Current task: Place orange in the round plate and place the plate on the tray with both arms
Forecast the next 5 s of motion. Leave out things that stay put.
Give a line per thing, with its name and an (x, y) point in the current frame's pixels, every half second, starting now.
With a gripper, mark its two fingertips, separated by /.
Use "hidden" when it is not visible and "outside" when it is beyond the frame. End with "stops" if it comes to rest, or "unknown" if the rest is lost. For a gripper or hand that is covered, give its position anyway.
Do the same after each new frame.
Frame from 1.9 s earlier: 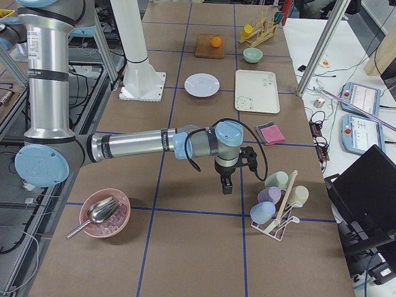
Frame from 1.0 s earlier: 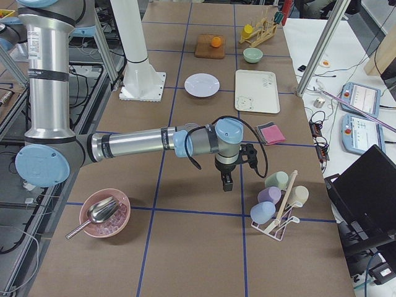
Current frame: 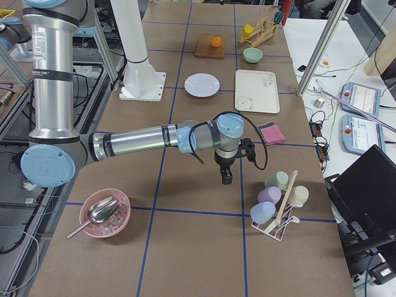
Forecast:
orange: (216, 42) (216, 42) (216, 42) (216, 42) (216, 42) (216, 42) (215, 42) (215, 42) (213, 46) (210, 58) (208, 69)
robot's left gripper: (226, 1)/(222, 5) (220, 18)/(217, 23) (217, 29)/(213, 34) (220, 34)/(216, 40) (220, 37)/(217, 43) (219, 38)/(215, 44) (218, 39)/(214, 45) (217, 41)/(214, 46) (214, 41)/(212, 45) (210, 52)/(209, 57) (206, 67)/(205, 73)

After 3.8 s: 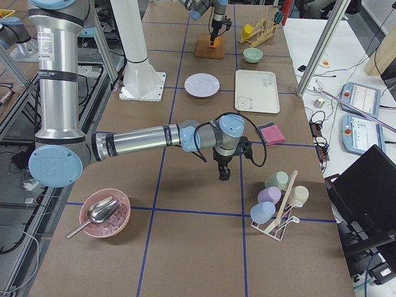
orange: (214, 42) (211, 54) (209, 65) (206, 77) (205, 79) (203, 82) (202, 84) (202, 84) (202, 84) (202, 84) hidden
robot's left gripper: (215, 41)/(212, 46) (213, 44)/(212, 49) (207, 62)/(206, 68) (206, 74)/(204, 81) (203, 78)/(201, 85) (203, 80)/(201, 87) (203, 79)/(200, 88) (206, 72)/(203, 80) (211, 53)/(208, 60) (220, 39)/(215, 46) (225, 31)/(220, 38)
robot's right gripper: (216, 160)/(221, 178) (216, 159)/(222, 177) (217, 158)/(223, 176) (217, 158)/(223, 175) (217, 158)/(223, 175) (216, 157)/(222, 174) (217, 154)/(224, 171) (225, 142)/(230, 158) (232, 125)/(234, 140) (226, 96)/(223, 111) (213, 80)/(208, 94)

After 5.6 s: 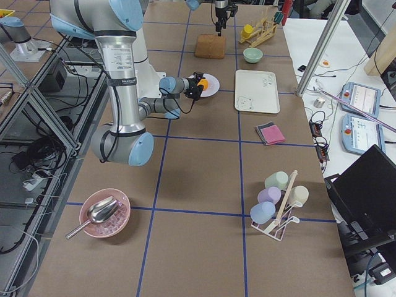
orange: (202, 84) (202, 84) (202, 84) (202, 84) (203, 84) (203, 82) (204, 81) (208, 81) (222, 79) (240, 78) (253, 79)
round white plate: (202, 85) (202, 85) (202, 85) (202, 85) (202, 84) (203, 83) (203, 82) (205, 80) (217, 78) (235, 76) (248, 78)
robot's right gripper: (205, 78)/(200, 92) (203, 82)/(198, 95) (200, 89)/(196, 102) (203, 87)/(198, 101) (203, 84)/(199, 97) (204, 85)/(200, 95) (204, 86)/(201, 93) (203, 88)/(203, 88) (208, 82)/(208, 82) (226, 79)/(225, 80) (247, 85)/(247, 85)

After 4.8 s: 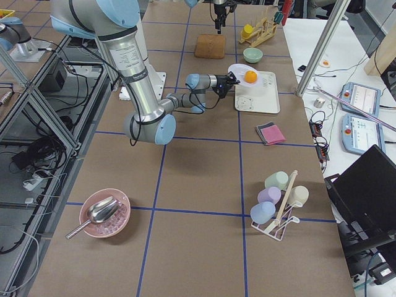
orange: (250, 77) (256, 82) (260, 86) stops
round white plate: (244, 75) (251, 81) (255, 86) stops
robot's left gripper: (224, 28)/(220, 35) (224, 27)/(219, 34) (223, 26)/(219, 33) (223, 25)/(219, 32) (222, 22)/(217, 29) (223, 17)/(216, 24) (227, 8)/(219, 14) outside/(223, 3) outside stops
robot's right gripper: (240, 82)/(240, 83) (249, 89)/(249, 89) (250, 87)/(248, 90) (240, 82)/(233, 93) (227, 82)/(222, 95) (232, 92)/(232, 108) (232, 124)/(238, 139) (218, 164)/(229, 181) (211, 174)/(221, 193) (211, 175)/(219, 194) (212, 173)/(218, 193)

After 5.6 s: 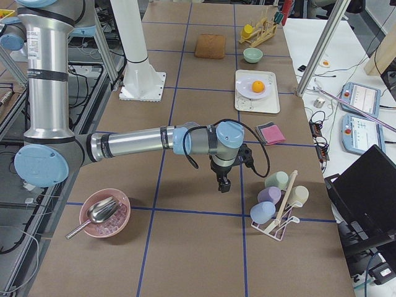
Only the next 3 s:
robot's right gripper: (213, 170)/(220, 189) (212, 169)/(219, 189) (214, 165)/(221, 185) (215, 163)/(222, 182) (215, 164)/(222, 183) (215, 163)/(223, 182) (216, 161)/(224, 180)

